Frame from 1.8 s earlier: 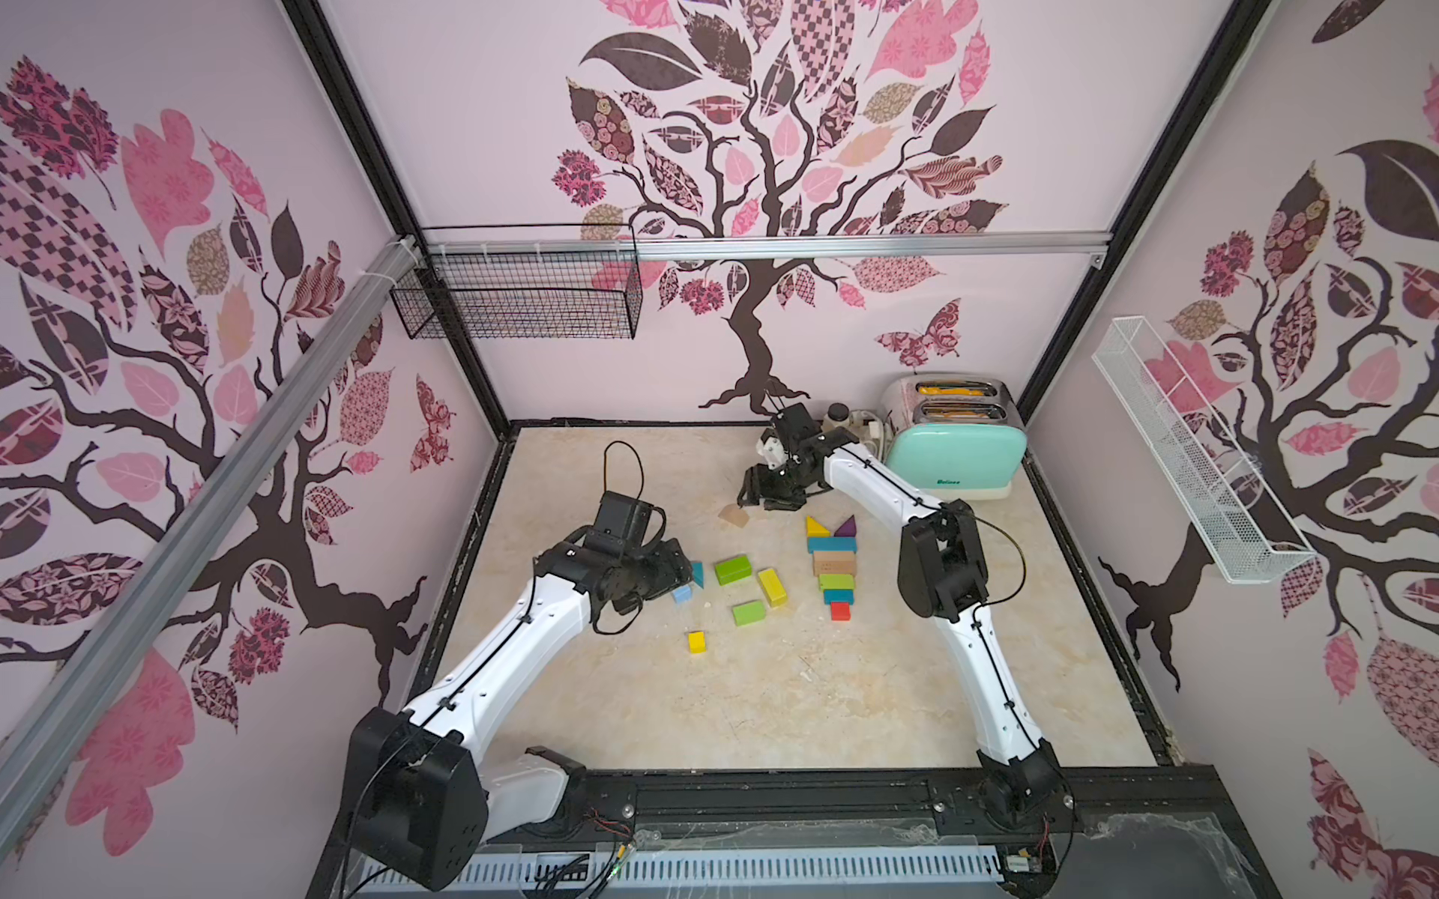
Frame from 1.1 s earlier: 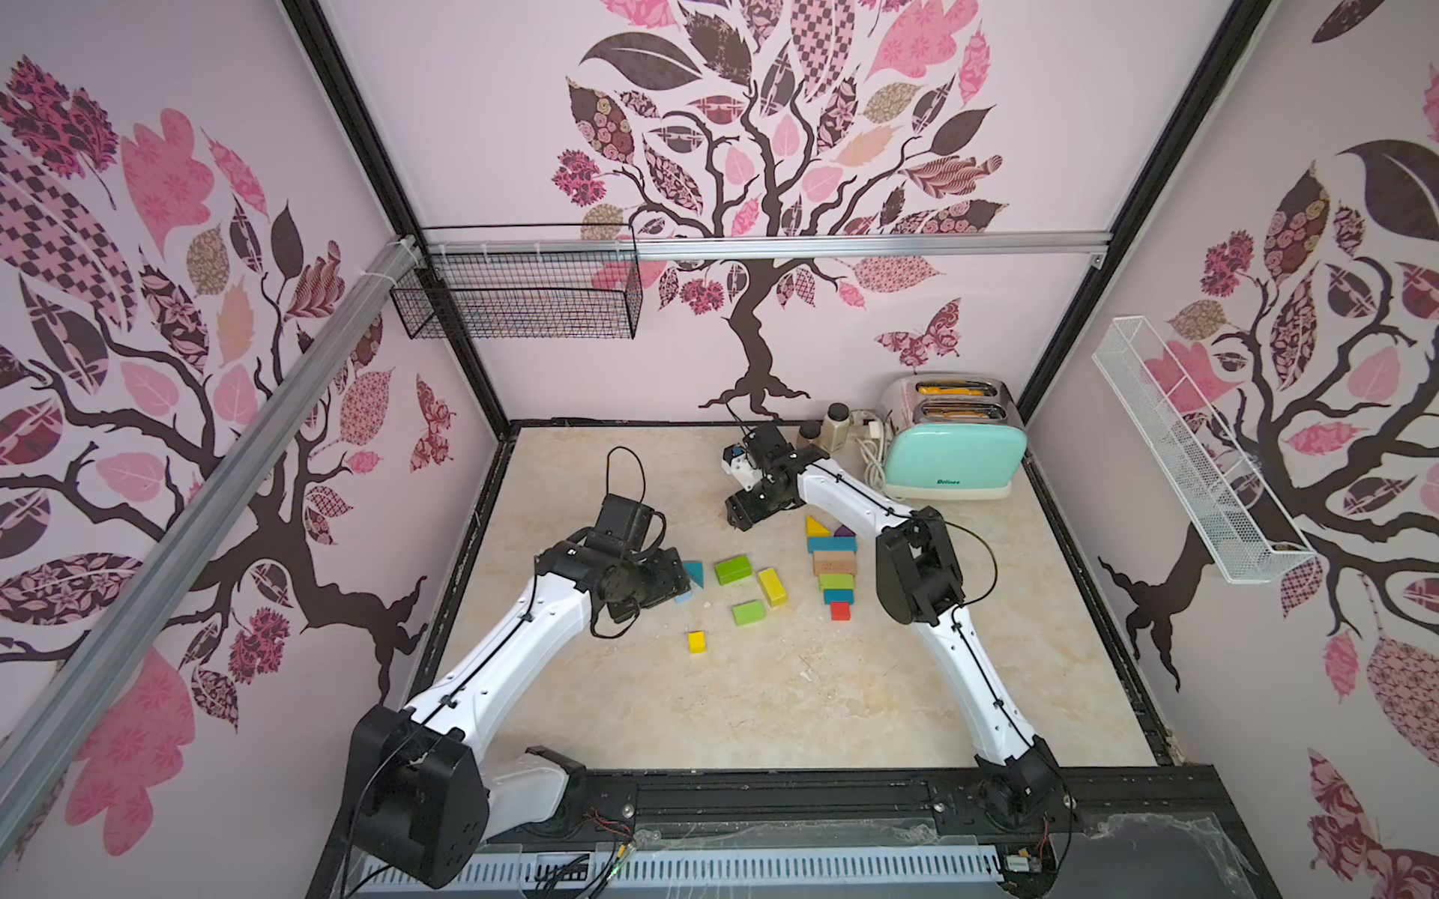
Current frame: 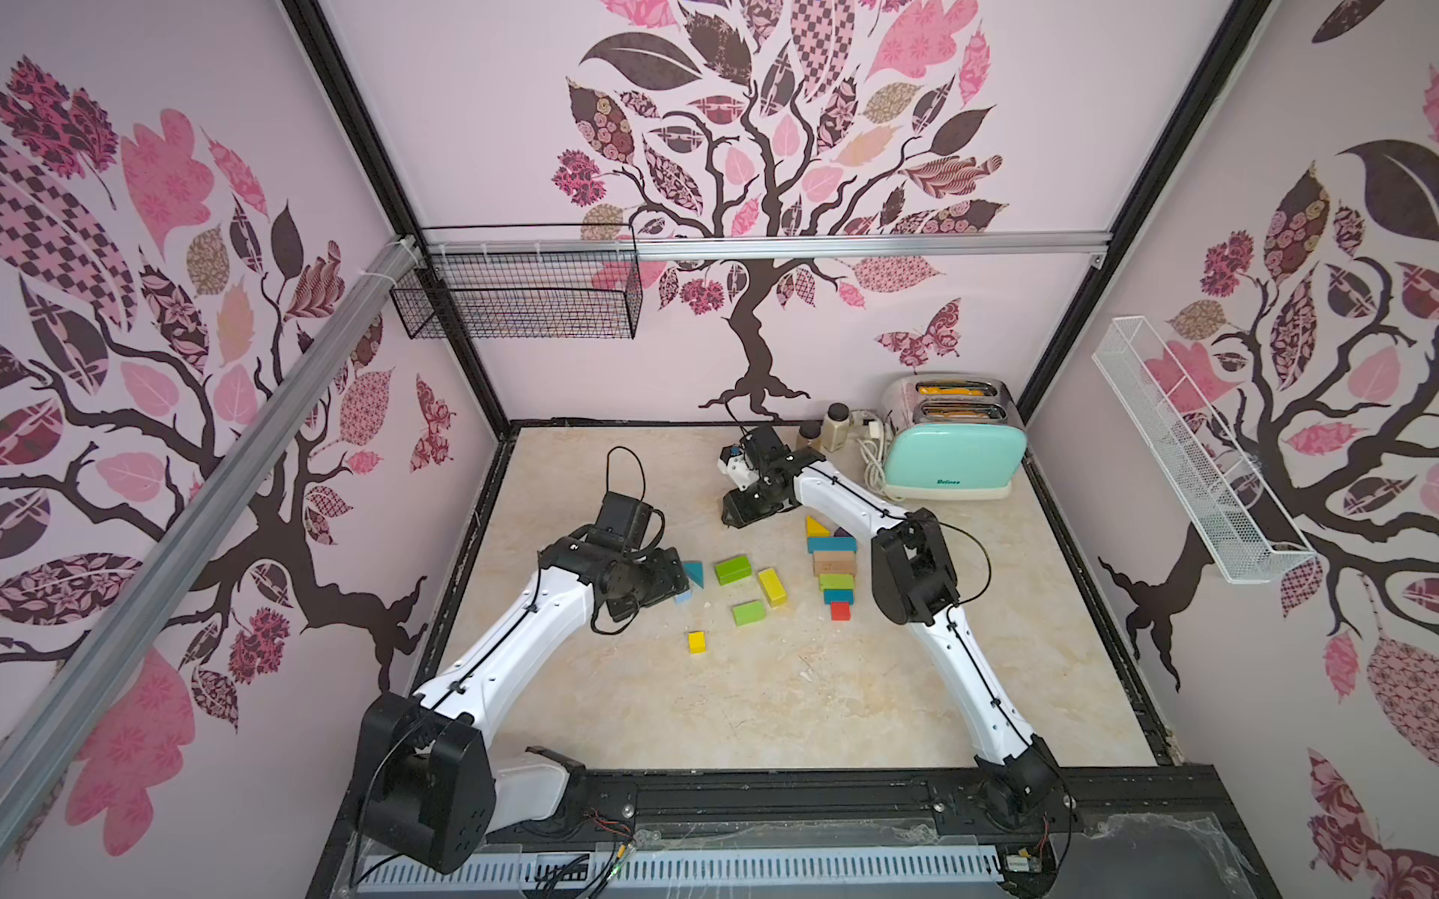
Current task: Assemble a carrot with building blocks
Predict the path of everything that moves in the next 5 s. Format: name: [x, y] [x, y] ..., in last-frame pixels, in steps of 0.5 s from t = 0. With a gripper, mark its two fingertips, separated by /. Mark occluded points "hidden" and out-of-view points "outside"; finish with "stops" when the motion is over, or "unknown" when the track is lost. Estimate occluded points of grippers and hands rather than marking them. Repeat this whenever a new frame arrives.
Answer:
robot's left gripper: [644, 600]/[686, 581] [643, 600]/[686, 581] [634, 599]/[675, 579] [638, 600]/[679, 579] [644, 595]/[683, 573] [649, 594]/[687, 572] [649, 593]/[687, 572] [648, 592]/[686, 570] [646, 590]/[685, 569] [653, 572]/[691, 554] [688, 534]/[707, 513]

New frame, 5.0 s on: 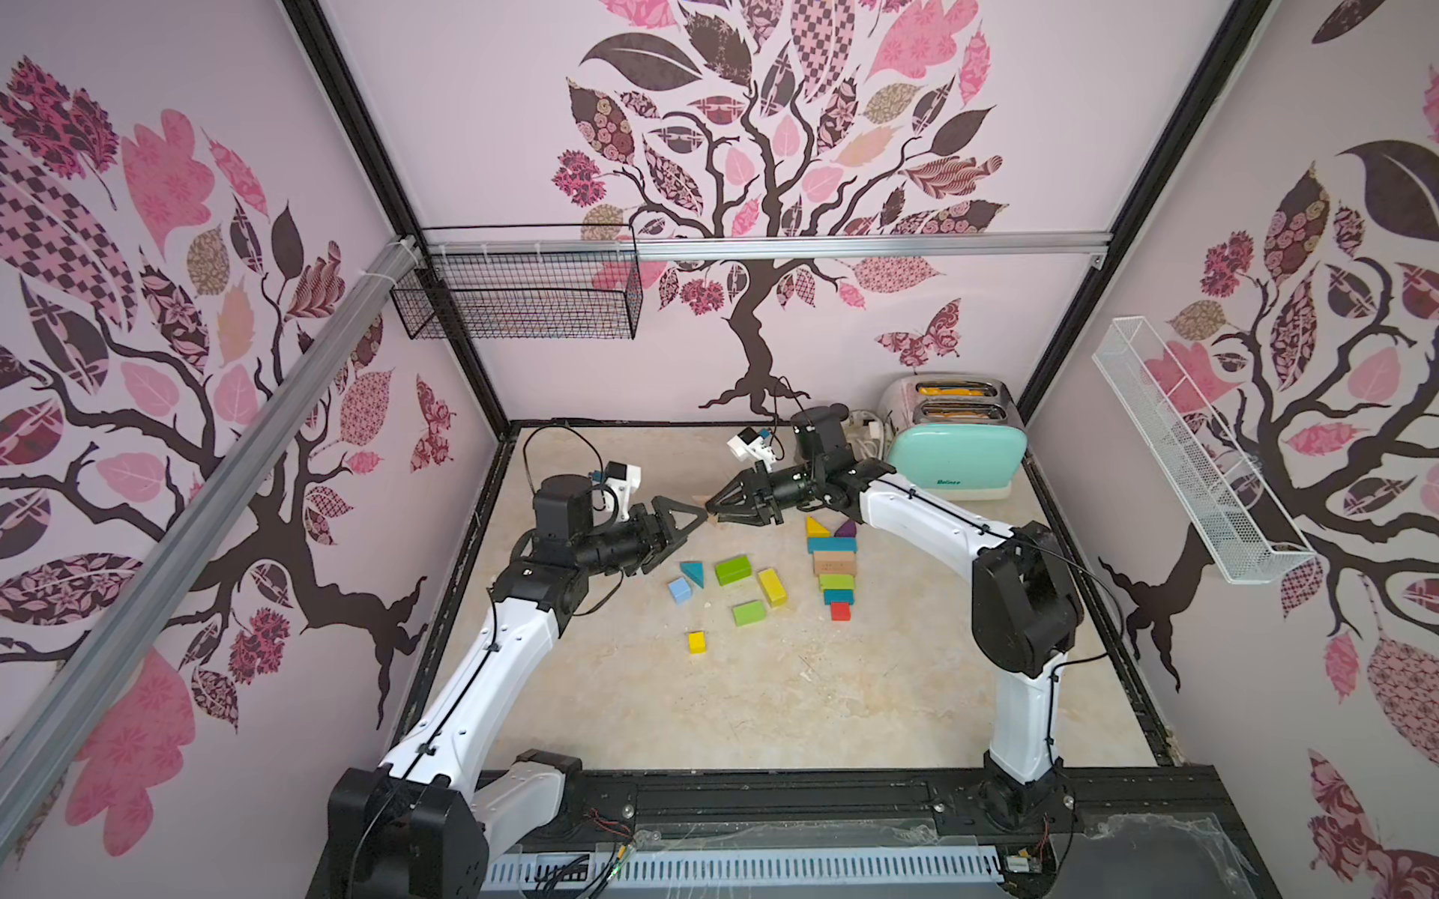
robot's left gripper: [687, 536]/[707, 515] [682, 507]/[695, 482] [688, 490]/[692, 472] [689, 487]/[690, 475] [688, 497]/[691, 487] [692, 516]/[698, 507] [705, 523]/[712, 514] [712, 527]/[719, 518] stops
robot's right gripper: [709, 507]/[713, 513] [707, 498]/[708, 506] [700, 491]/[700, 500] [697, 488]/[696, 498] [704, 494]/[707, 512] [702, 525]/[725, 518] [712, 544]/[738, 531] stops

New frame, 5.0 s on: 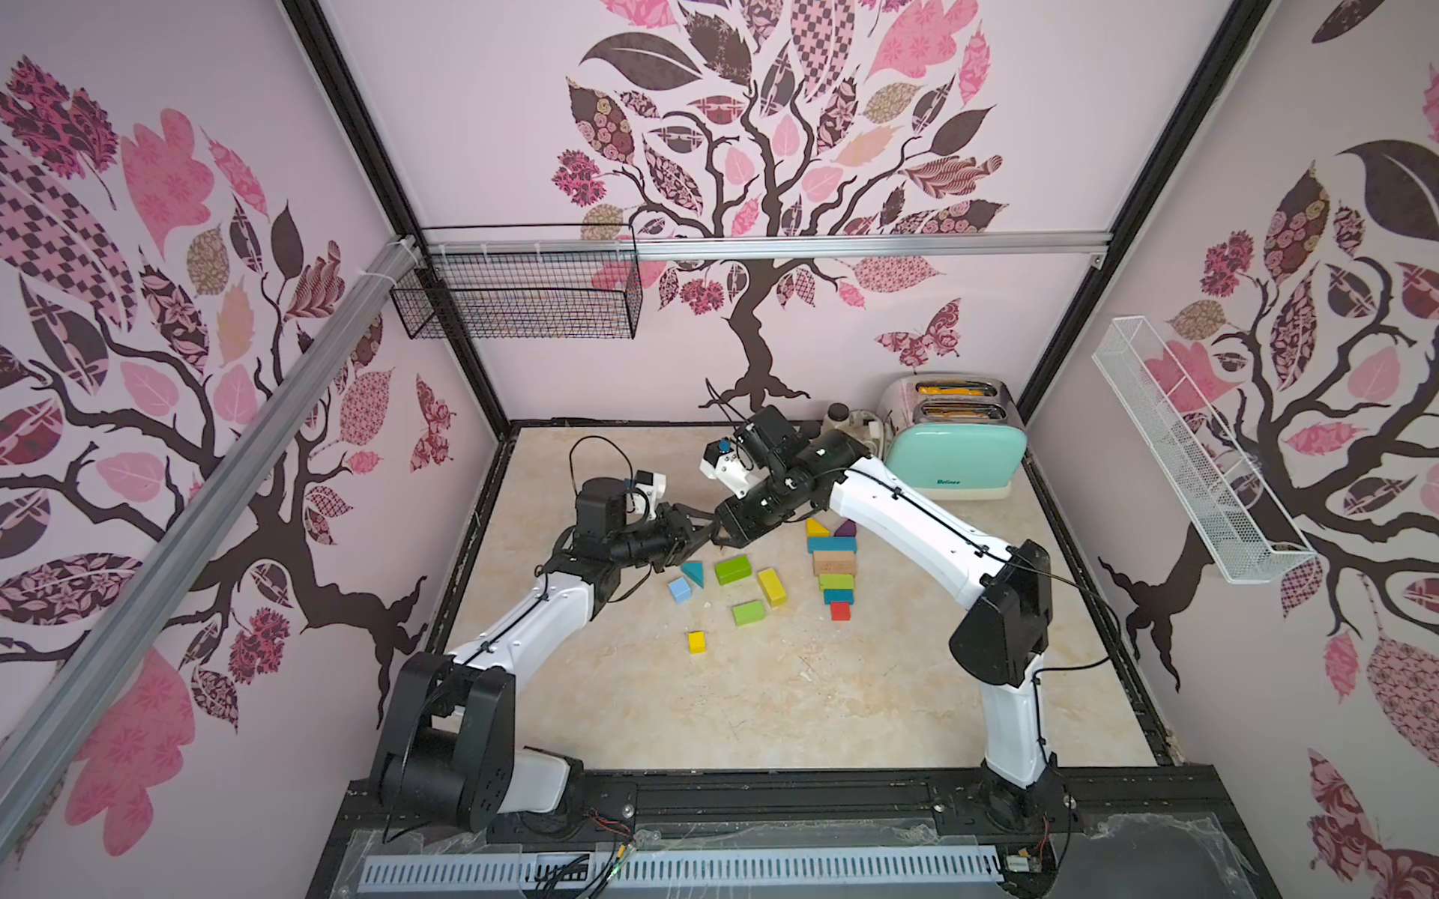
plain wooden triangle block: [715, 524] [715, 524] [717, 526] hidden hidden [740, 539] stops
robot's left gripper: [716, 533]/[723, 522] [716, 535]/[723, 523] [708, 543]/[725, 517] [655, 546]/[684, 517] [658, 565]/[687, 537] [664, 570]/[694, 543] [669, 574]/[699, 547] [671, 575]/[702, 548] [672, 575]/[702, 549] [667, 580]/[693, 559] [678, 576]/[691, 567]
robot's right gripper: [711, 541]/[728, 532] [714, 540]/[725, 534] [713, 545]/[724, 539] [715, 510]/[728, 509] [734, 514]/[747, 517] [735, 533]/[747, 537] [738, 538]/[750, 542] [736, 539]/[751, 545] [727, 532]/[752, 540] [737, 506]/[767, 510] [764, 531]/[817, 529]

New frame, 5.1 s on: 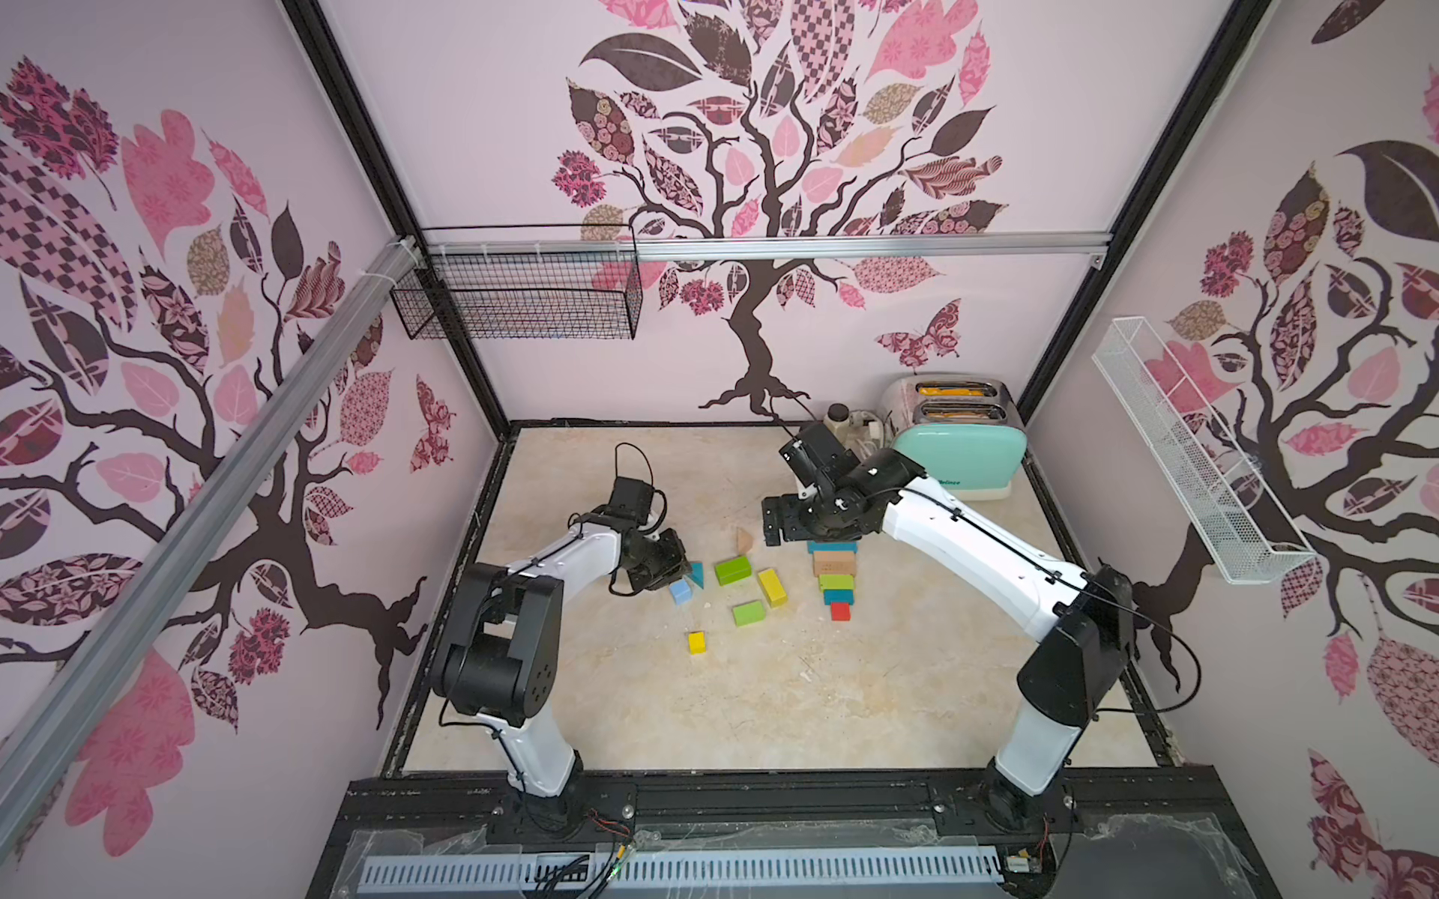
robot's left gripper: [680, 574]/[690, 568] [684, 558]/[691, 554] [691, 555]/[706, 547] [677, 547]/[701, 534] [686, 574]/[711, 559] [691, 574]/[715, 559] [694, 580]/[721, 562] [694, 562]/[723, 546] [697, 561]/[727, 547] [680, 548]/[711, 531] [683, 551]/[709, 536]

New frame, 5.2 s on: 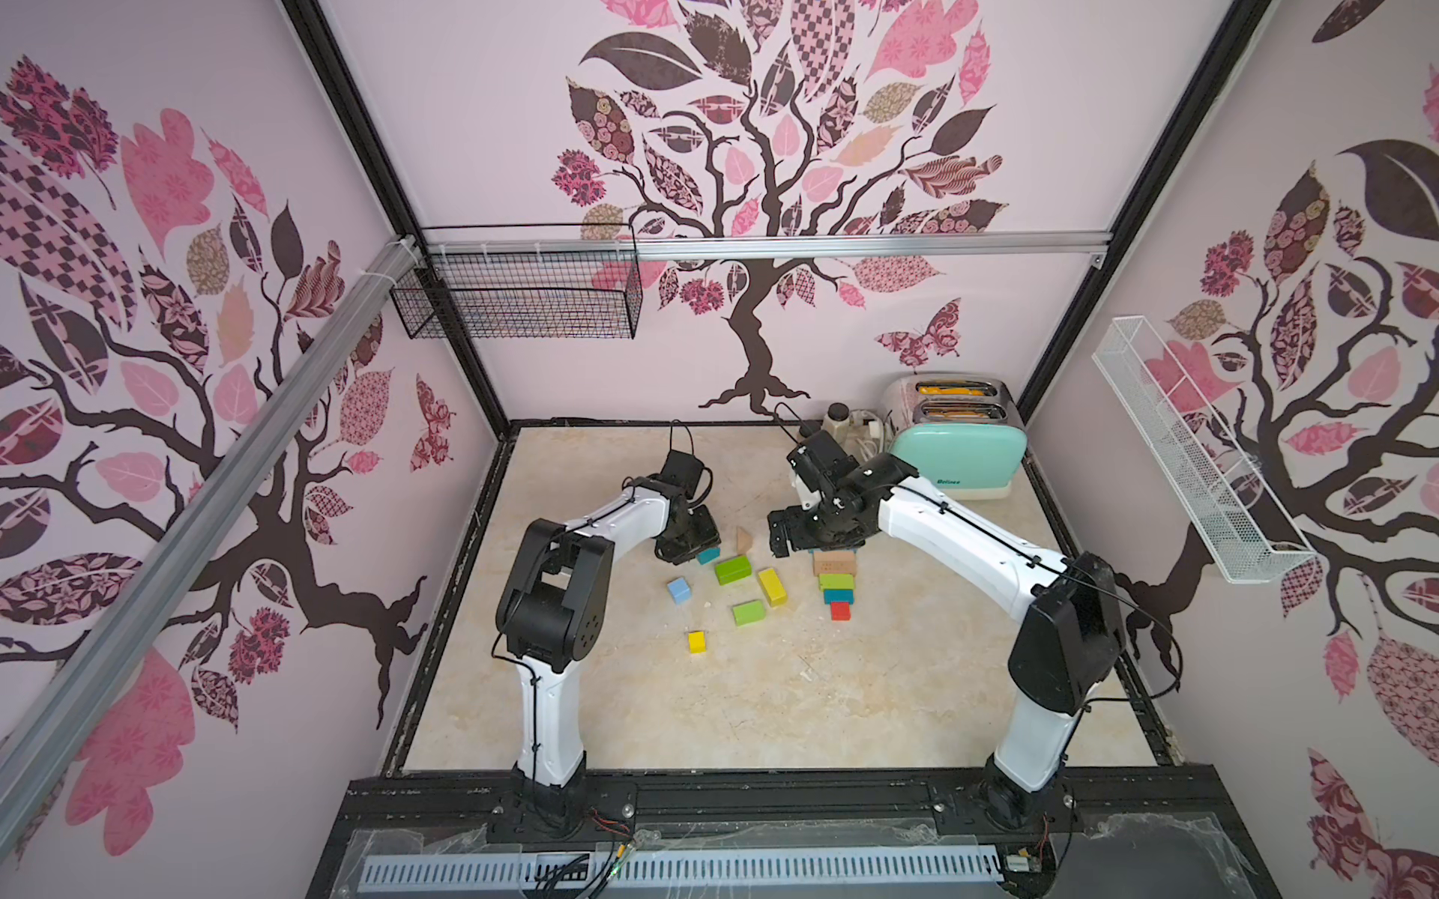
robot's left gripper: [693, 554]/[714, 542] [702, 553]/[716, 545] [705, 558]/[723, 548] [699, 551]/[728, 532] [744, 565]/[757, 559] [734, 584]/[752, 576] [724, 579]/[743, 571] [720, 576]/[740, 569] [711, 567]/[744, 557] [682, 572]/[718, 556] [673, 585]/[709, 567]
robot's right gripper: [773, 545]/[825, 540] [773, 544]/[826, 539] [772, 543]/[825, 537] [772, 543]/[824, 538] [782, 537]/[836, 532] [793, 548]/[847, 543] [793, 548]/[847, 543] [791, 549]/[845, 543] [781, 559]/[824, 553] [756, 584]/[793, 574] [765, 589]/[784, 584]

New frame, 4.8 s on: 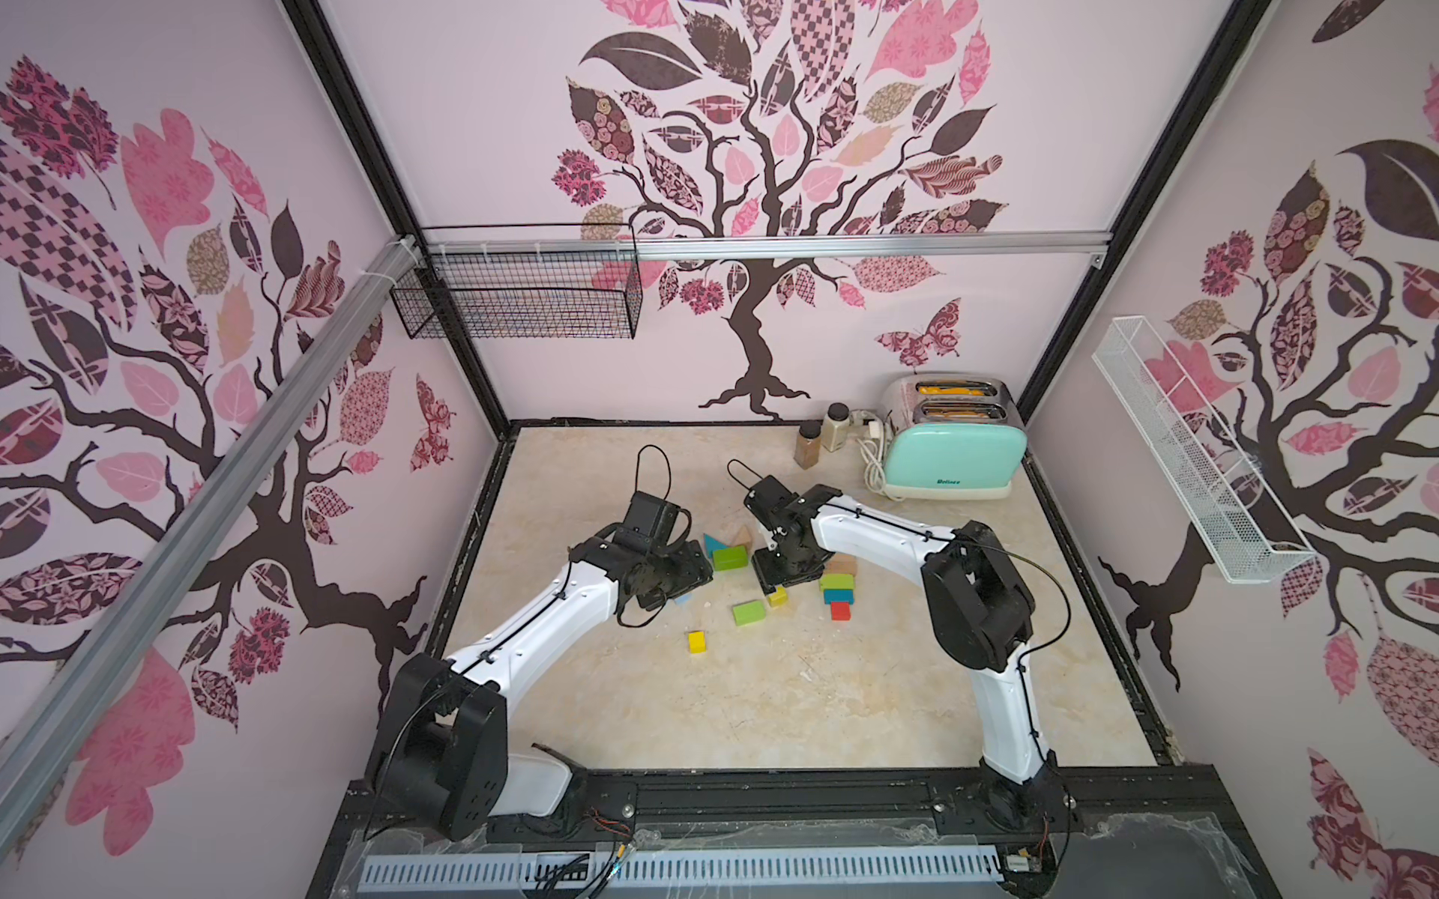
long yellow block: [773, 587] [764, 578] [754, 569] [746, 567] [741, 583] [731, 580] [731, 580] [731, 580] [731, 580] hidden hidden
robot's right gripper: [763, 589]/[792, 580] [765, 583]/[778, 579] [747, 556]/[761, 560] [739, 561]/[751, 570] [736, 582]/[747, 591] [718, 566]/[740, 584] [723, 567]/[755, 578] [738, 629]/[783, 620] [733, 622]/[766, 612] [740, 614]/[765, 606] [726, 604]/[750, 595]

